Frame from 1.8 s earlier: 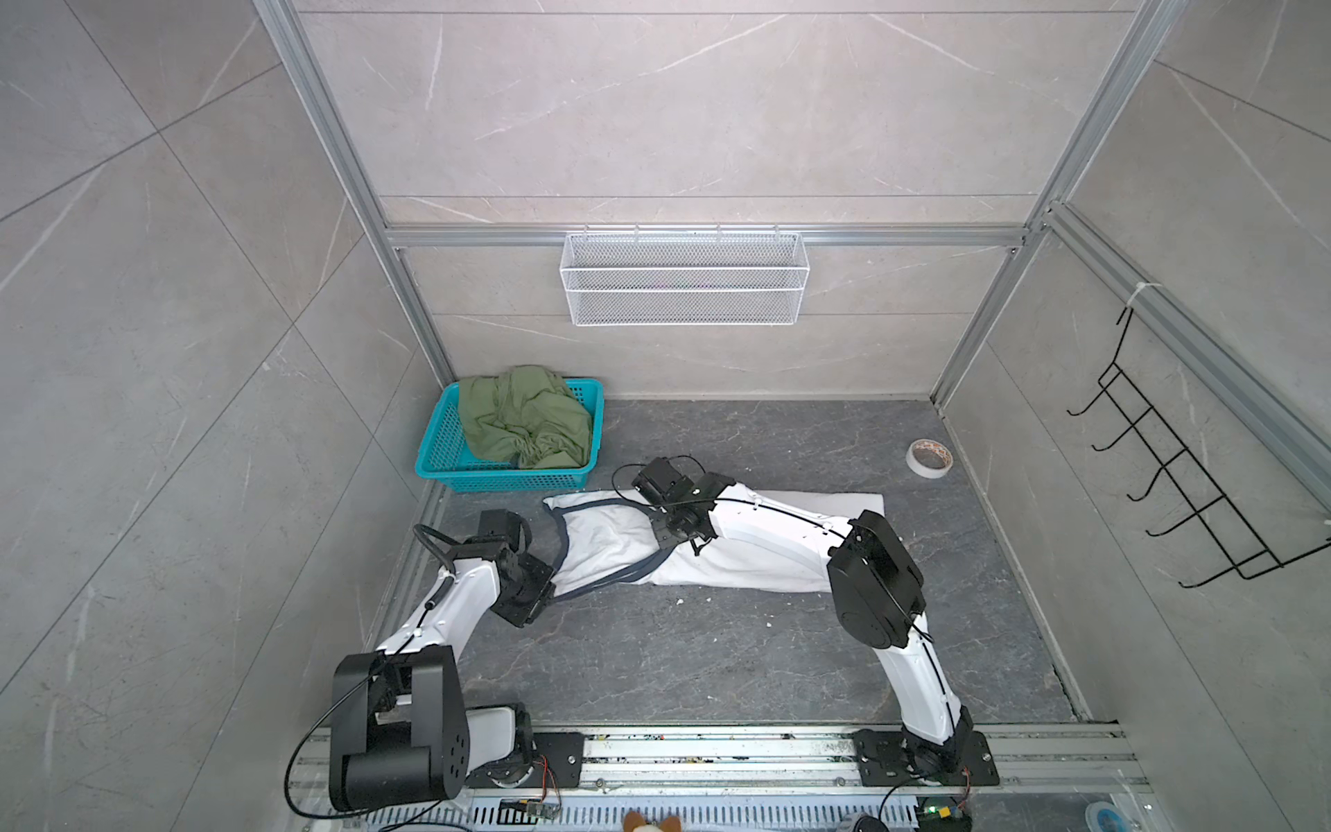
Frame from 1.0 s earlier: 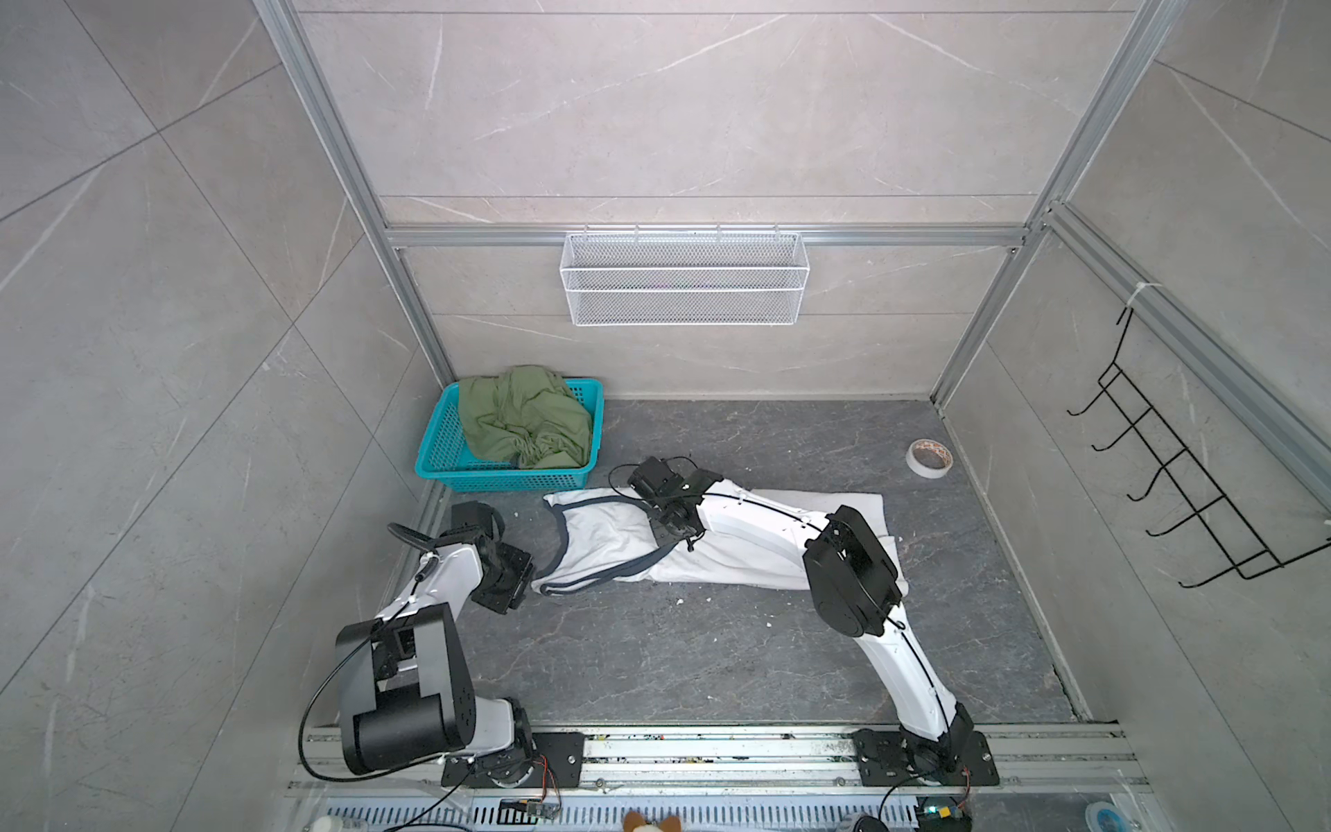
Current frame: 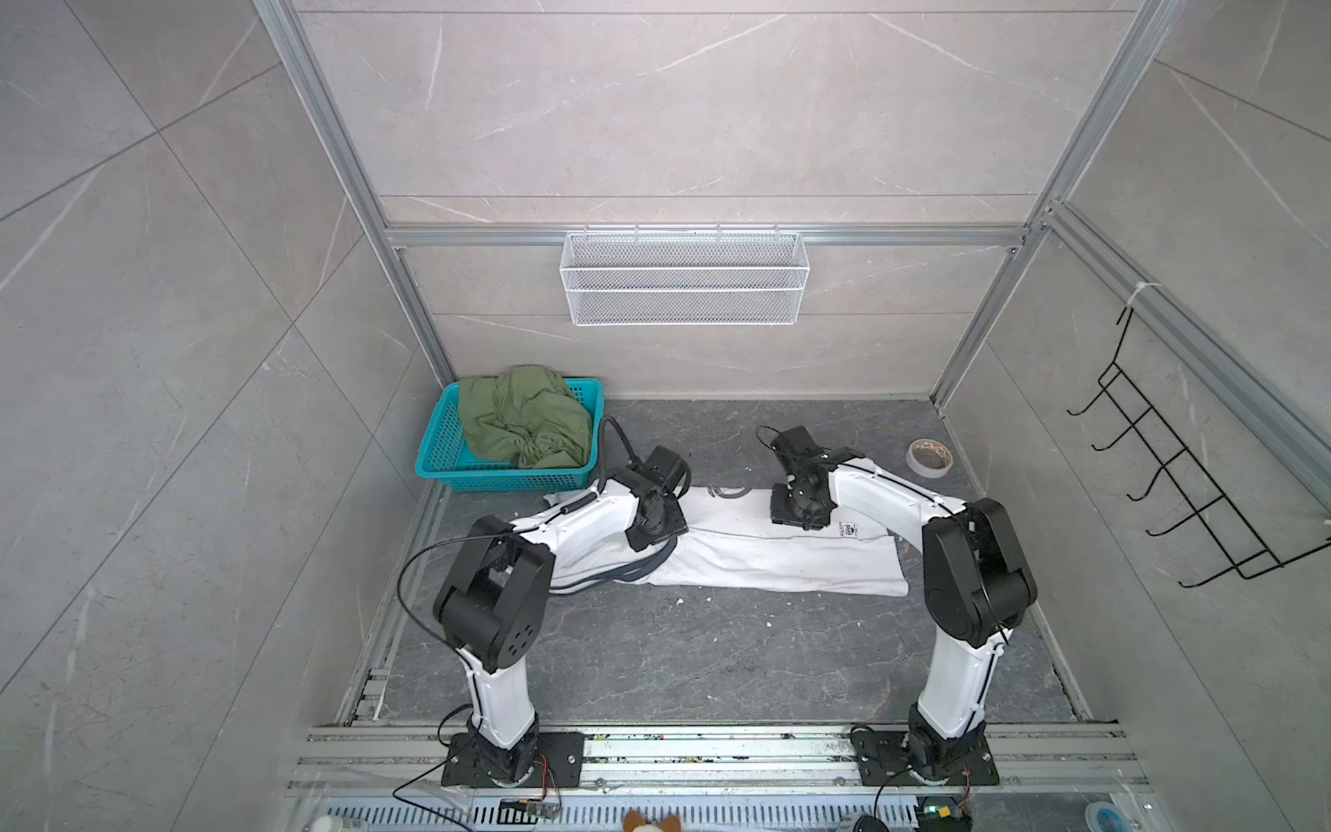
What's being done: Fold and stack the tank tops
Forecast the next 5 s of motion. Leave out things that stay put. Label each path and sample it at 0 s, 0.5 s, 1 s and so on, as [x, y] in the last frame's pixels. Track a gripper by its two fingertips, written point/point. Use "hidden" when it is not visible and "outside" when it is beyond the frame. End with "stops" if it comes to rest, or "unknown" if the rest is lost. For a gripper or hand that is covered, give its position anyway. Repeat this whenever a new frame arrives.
white tank top with navy trim: [726, 541] [762, 546] [813, 560] [828, 564] [828, 564] [827, 563] [825, 561] [822, 559] [810, 556] stops
robot's left gripper: [650, 536]/[676, 525] [685, 520]/[710, 517] [761, 508]/[789, 513] [647, 500]/[680, 492] [604, 523]/[625, 508] [619, 512]/[624, 508] [626, 478]/[626, 478] [623, 477]/[623, 477] [624, 461]/[625, 460] [616, 463]/[638, 456] [659, 446]/[695, 439]
robot's right gripper: [777, 518]/[798, 521] [813, 557]/[836, 565] [849, 590]/[872, 601] [840, 558]/[863, 568] [830, 557]/[852, 566] [827, 560]/[850, 568] [810, 561]/[833, 566] [773, 571]/[795, 571] [787, 577]/[810, 578] [793, 562]/[817, 563] [826, 543]/[849, 550]

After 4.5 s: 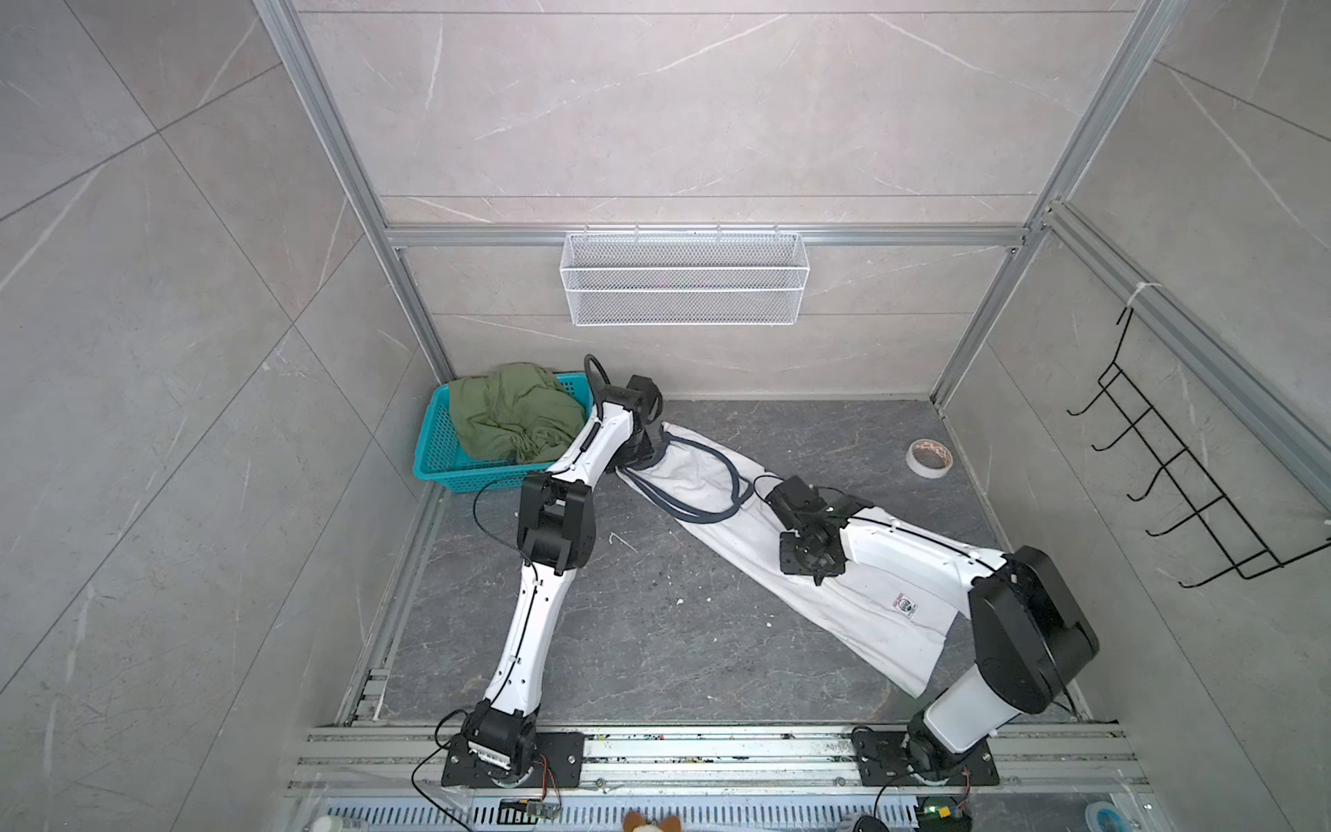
white tank top with navy trim: [807, 549] [805, 549] [791, 564] [777, 579] [761, 590] [761, 589] [737, 579] [713, 564] stops
robot's left gripper: [616, 463]/[638, 456] [659, 446]/[695, 439] [685, 492]/[712, 489] [692, 465]/[717, 464] [701, 454]/[733, 456] [696, 484]/[727, 482] [707, 488]/[734, 488] [701, 479]/[735, 478] [622, 571]/[660, 564] [624, 662]/[659, 655] [620, 683]/[647, 678]
robot's right gripper: [793, 562]/[817, 563] [826, 543]/[849, 550] [817, 567]/[840, 573] [771, 584]/[793, 590] [766, 568]/[790, 574] [804, 589]/[827, 596] [763, 607]/[787, 611] [759, 614]/[782, 619] [756, 676]/[781, 680] [754, 699]/[774, 704] [751, 704]/[765, 708]

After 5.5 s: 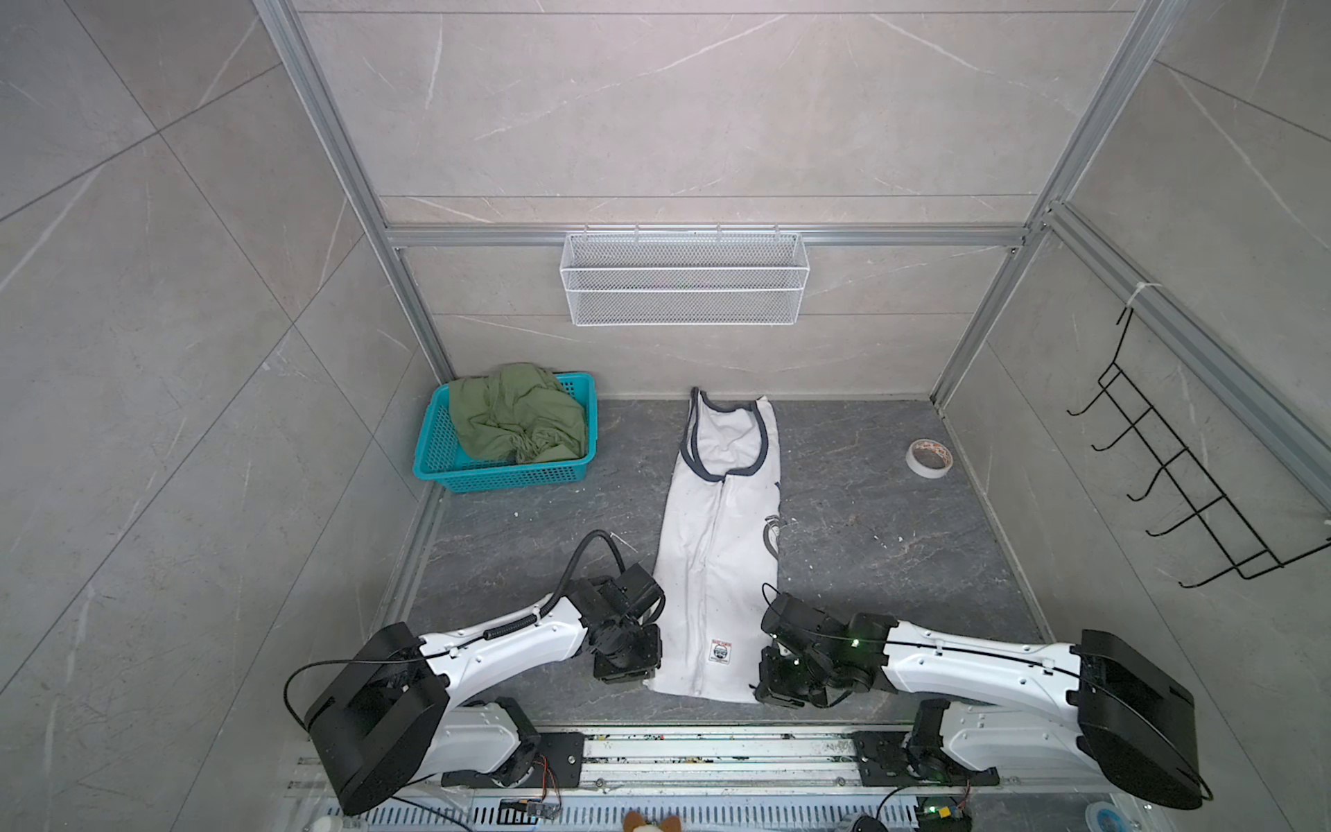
white tank top with navy trim: [715, 557] [726, 512] [722, 495] [722, 491] [723, 488] [724, 485] [724, 485] [725, 490] [721, 509] [713, 498] [706, 479]
robot's left gripper: [648, 673]/[652, 673] [682, 560]/[683, 560] [683, 485]/[685, 484] [678, 465]/[694, 458] [644, 496]/[676, 486] [641, 545]/[674, 532] [651, 549]/[674, 539] [665, 551]/[671, 548] [670, 573]/[671, 573] [668, 501]/[670, 501] [667, 435]/[667, 434]
robot's right gripper: [758, 697]/[759, 698] [771, 595]/[772, 595] [777, 527]/[777, 527] [764, 501]/[773, 506] [777, 515]/[796, 525] [761, 567]/[779, 579] [757, 567]/[774, 578] [763, 573]/[765, 574] [779, 581]/[780, 581] [774, 506]/[775, 506] [761, 450]/[761, 451]

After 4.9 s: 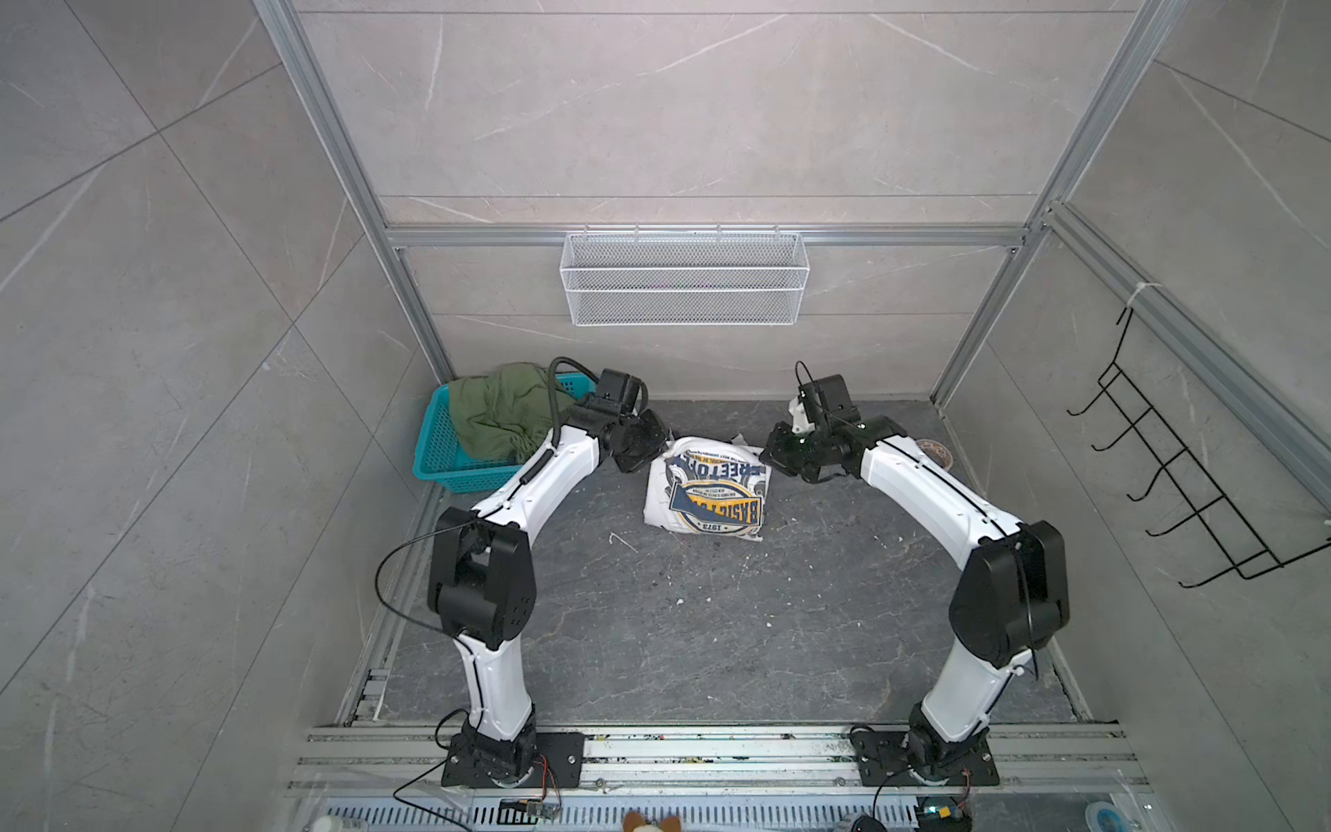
white tank top with navy trim: [707, 487] [704, 460] [703, 454] [703, 457] [703, 458] [703, 456] [703, 458] [753, 456] [796, 451] [805, 450] [813, 448]
robot's left gripper: [665, 445]/[666, 444] [664, 410]/[667, 407] [661, 408]/[681, 390] [666, 422]/[688, 408] [673, 430]/[698, 416] [616, 430]/[657, 412] [573, 465]/[617, 444] [567, 463]/[611, 441] [560, 466]/[603, 443] stops
robot's right gripper: [762, 458]/[763, 459] [748, 415]/[749, 415] [748, 401]/[763, 409] [717, 448]/[735, 454] [733, 457]/[750, 463] [691, 443]/[728, 442] [681, 473]/[723, 468] [750, 477]/[793, 470] [816, 474]/[860, 476] [776, 462]/[819, 454] [752, 457]/[791, 441]

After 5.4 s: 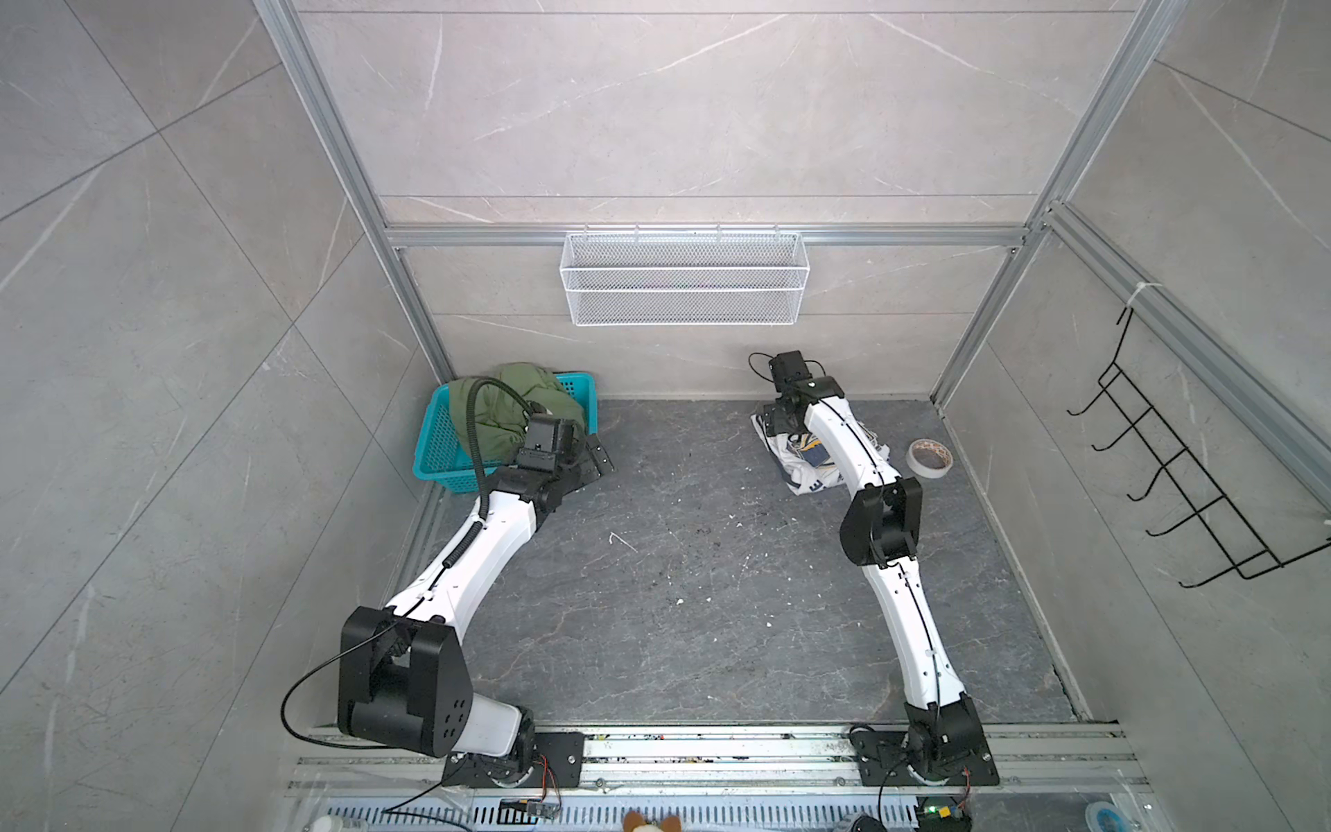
white tank top with navy trim: [819, 447] [833, 447] [846, 447] stops
green tank top: [516, 414] [516, 414] [516, 414] [517, 417] [518, 418] [517, 416] [524, 408] [595, 408] [675, 462] [699, 514] [693, 520]
robot's left gripper: [555, 474]/[599, 451] [551, 477]/[595, 454] [552, 471]/[597, 448] [518, 428]/[560, 403] [530, 434]/[560, 418] [525, 442]/[527, 441] [509, 391]/[511, 390] [575, 324]/[577, 324] [681, 382]/[683, 383] [591, 497]/[631, 489] [632, 585]/[670, 585]
robot's right gripper: [779, 425]/[822, 420] [816, 432]/[859, 437] [813, 435]/[856, 442] [777, 433]/[824, 434] [766, 460]/[816, 460] [777, 493]/[828, 494] [777, 495]/[828, 496] [775, 495]/[826, 496] [797, 487]/[850, 491] [781, 504]/[832, 507] [767, 521]/[816, 521]

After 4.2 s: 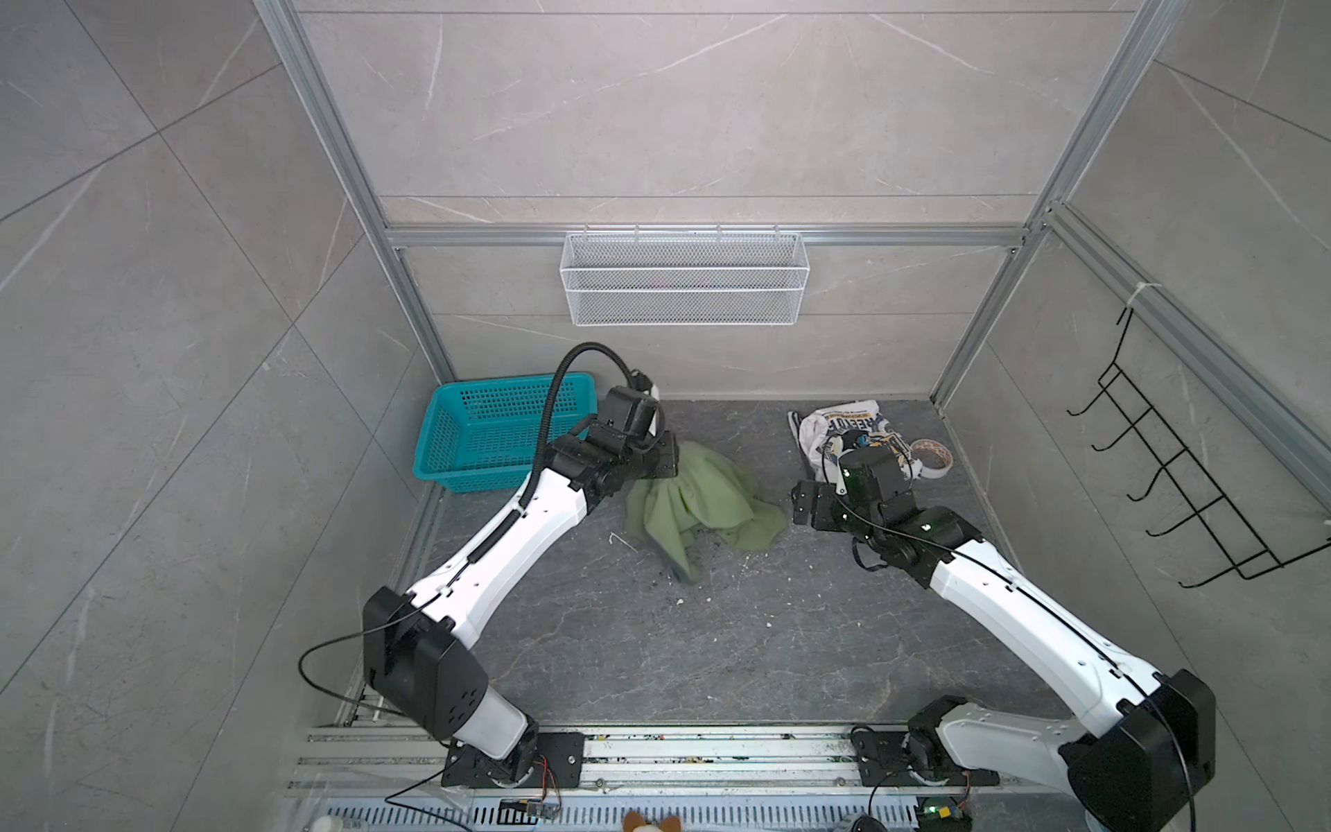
green tank top: [701, 505] [697, 522] [691, 518] [688, 516] [688, 512] [698, 517] [710, 553] stops
robot's left gripper: [654, 448]/[674, 447] [608, 527]/[650, 523] [648, 601]/[679, 601] [661, 601]/[670, 601] [634, 569]/[637, 569] [560, 481]/[563, 480] [548, 481]/[550, 480] [551, 504]/[588, 495] [667, 577]/[699, 591] [678, 604]/[710, 626] [675, 572]/[675, 573]
robot's right gripper: [793, 493]/[846, 497] [775, 512]/[824, 513] [761, 527]/[809, 527] [749, 543]/[794, 542] [761, 535]/[770, 535] [846, 483]/[847, 483] [863, 513]/[878, 515] [852, 527]/[881, 534] [865, 528]/[892, 540] [860, 532]/[889, 545] [854, 534]/[881, 548]

